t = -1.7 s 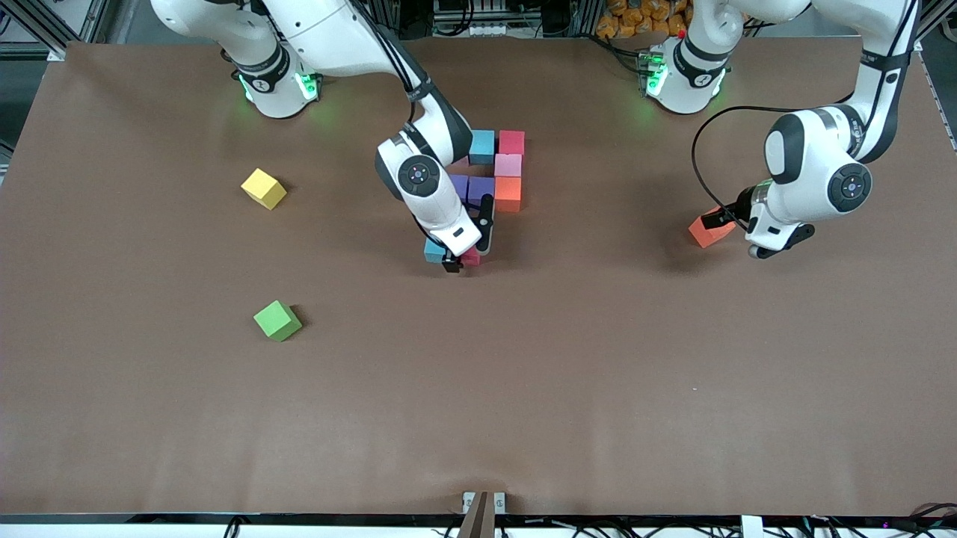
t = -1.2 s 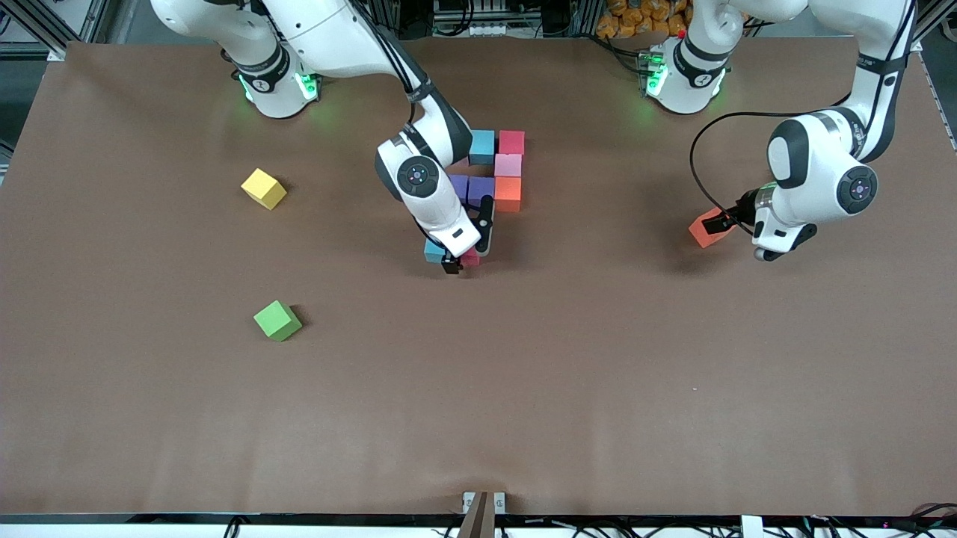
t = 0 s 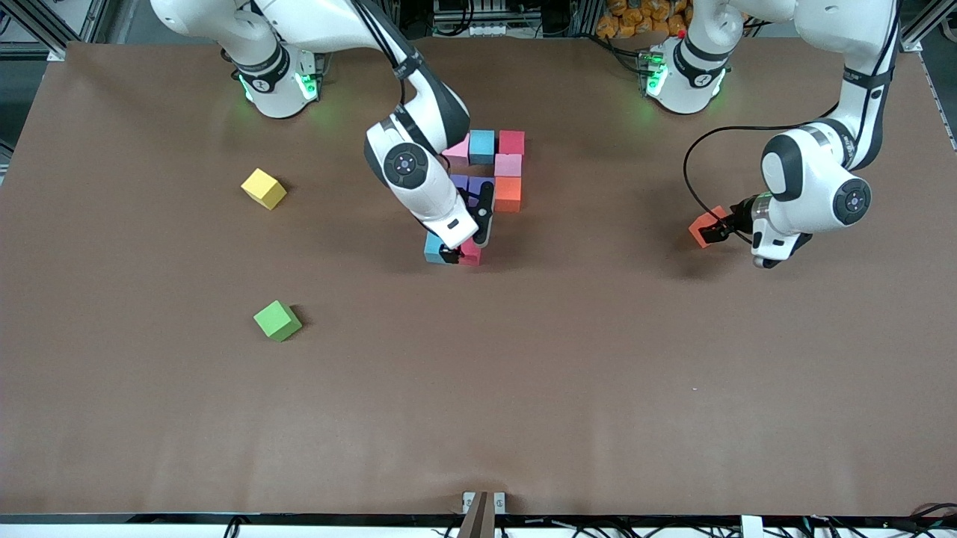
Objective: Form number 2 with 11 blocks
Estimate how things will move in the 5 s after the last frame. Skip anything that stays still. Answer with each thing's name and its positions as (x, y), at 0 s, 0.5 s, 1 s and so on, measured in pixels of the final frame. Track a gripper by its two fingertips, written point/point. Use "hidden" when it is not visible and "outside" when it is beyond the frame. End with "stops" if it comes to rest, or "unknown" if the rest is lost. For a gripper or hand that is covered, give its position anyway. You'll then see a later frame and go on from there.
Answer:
orange block: (710, 227) (710, 227) (710, 227) (691, 235) (655, 243) hidden hidden hidden (524, 243) (512, 240) (510, 242)
robot's left gripper: (702, 233)/(731, 211) (702, 234)/(728, 214) (700, 233)/(721, 219) (689, 235)/(710, 228) (647, 241)/(671, 241) (591, 236)/(618, 243) (560, 238)/(583, 253) (540, 238)/(554, 258) (518, 229)/(528, 250) (510, 230)/(517, 251) (505, 228)/(511, 249)
robot's right gripper: (460, 254)/(467, 217) (393, 291)/(410, 251) (269, 340)/(303, 305) (209, 330)/(249, 310) (220, 330)/(259, 314) (209, 330)/(250, 316) (100, 273)/(147, 266) (95, 215)/(149, 213) (90, 218)/(144, 217) (78, 224)/(132, 224) (41, 228)/(99, 229)

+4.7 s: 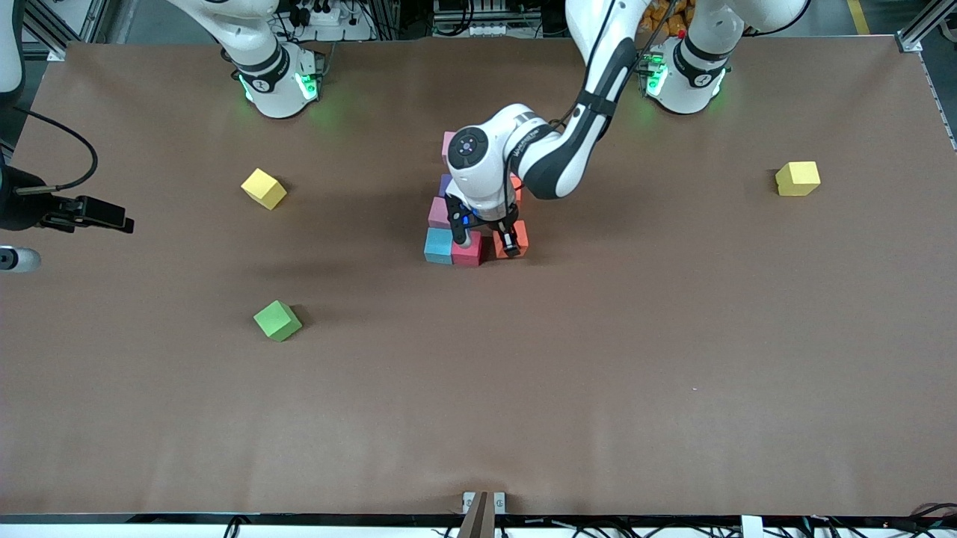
robot's left gripper: (508, 228)/(514, 249) (508, 233)/(513, 254) (504, 236)/(509, 257) (501, 232)/(505, 253) (503, 233)/(506, 254) (502, 233)/(506, 254) (501, 235)/(504, 256) (500, 235)/(503, 256) (495, 227)/(501, 259) (492, 230)/(498, 263) (495, 216)/(504, 250)
robot's right gripper: (76, 227)/(130, 227) (15, 224)/(74, 227) (2, 224)/(49, 227) (18, 227)/(73, 229) stops

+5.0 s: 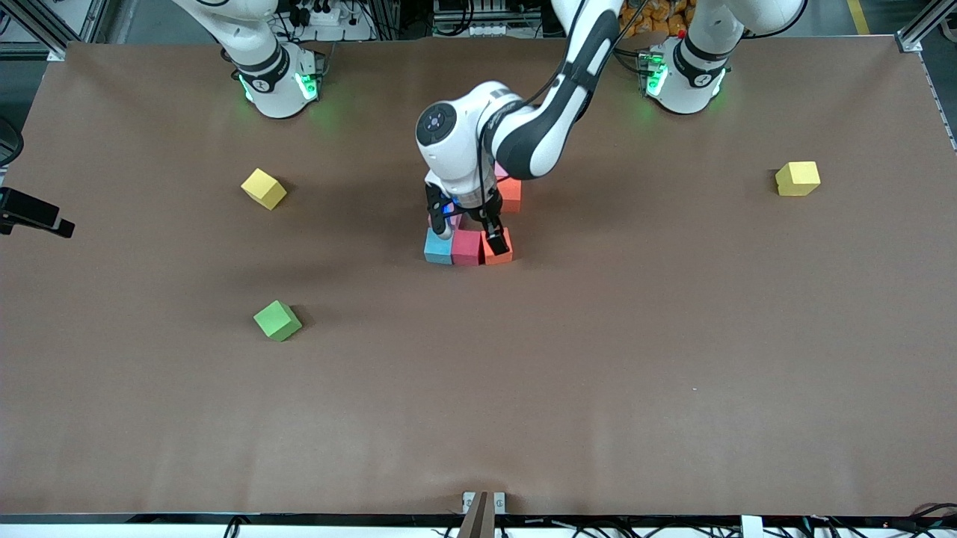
robot's left gripper: (495, 216)/(504, 250) (532, 217)/(551, 254) (614, 242)/(654, 277) (728, 254)/(787, 282) (806, 241)/(876, 262) (801, 225)/(869, 236) (803, 213)/(870, 220) (790, 191)/(858, 192) (784, 180)/(849, 180) (789, 180)/(852, 180) unknown

